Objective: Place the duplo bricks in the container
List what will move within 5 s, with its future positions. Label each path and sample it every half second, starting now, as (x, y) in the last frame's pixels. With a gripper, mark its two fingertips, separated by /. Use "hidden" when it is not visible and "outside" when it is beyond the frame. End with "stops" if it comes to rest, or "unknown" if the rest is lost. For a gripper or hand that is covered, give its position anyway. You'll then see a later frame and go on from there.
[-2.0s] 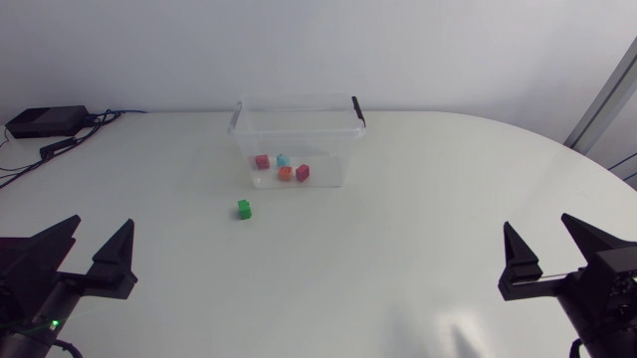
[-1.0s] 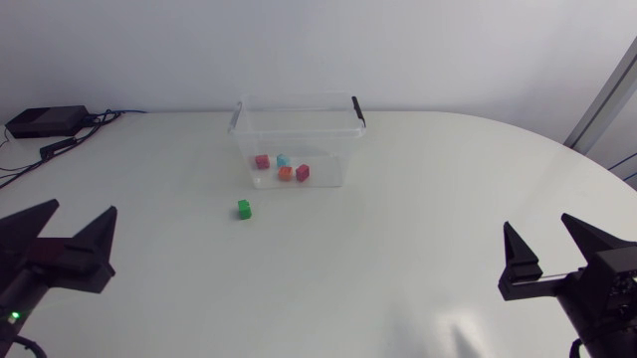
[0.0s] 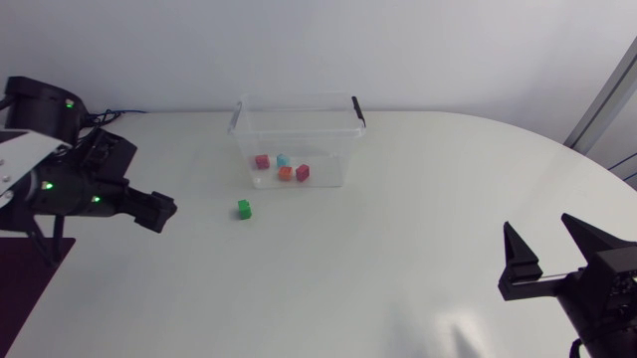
green duplo brick: (244, 209) (244, 209) hidden (246, 211) (249, 212) (250, 212) hidden hidden (301, 197) stops
robot's left gripper: (138, 198)/(180, 217) (209, 192)/(233, 221) (238, 200)/(250, 230) (238, 209)/(247, 235) (242, 215)/(245, 224) (243, 210)/(252, 235) (246, 206)/(261, 232) (241, 210)/(250, 223) (242, 211)/(248, 219) (253, 206)/(267, 232) (254, 204)/(270, 232)

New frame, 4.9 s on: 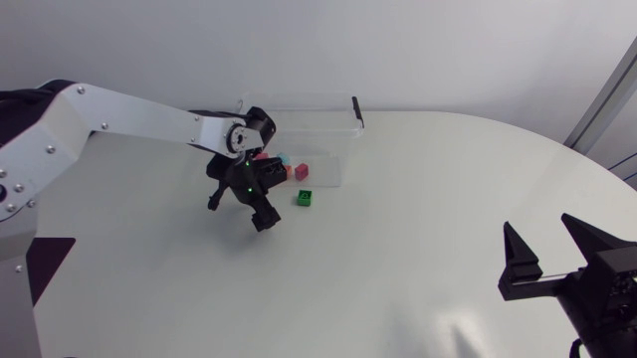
robot's left gripper: (254, 205)/(269, 232) (261, 207)/(276, 236) (272, 197)/(288, 226) (280, 173)/(304, 197) (297, 189)/(325, 210) (289, 196)/(319, 212) (293, 193)/(321, 204) (293, 195)/(313, 203) (295, 201)/(306, 205) (300, 207)/(312, 212) (265, 140)/(279, 144)

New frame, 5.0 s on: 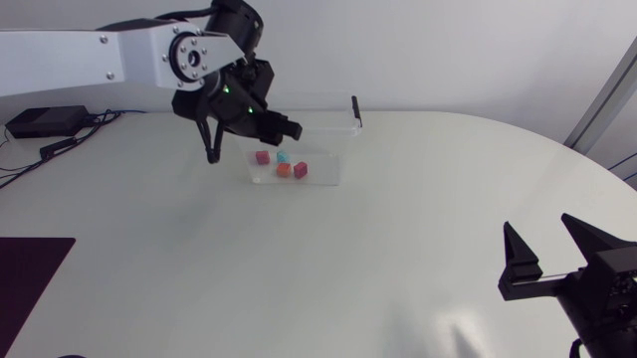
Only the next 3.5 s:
green duplo brick: hidden (262, 110) (264, 137) (265, 164) (266, 169) stops
orange duplo brick: (284, 170) (284, 170) (290, 166) (297, 163) stops
robot's left gripper: (265, 140)/(279, 144) (248, 107)/(273, 112) (210, 82)/(252, 91) (111, 54)/(172, 68) outside/(67, 87) outside outside/(9, 176) (21, 197)/(92, 200)

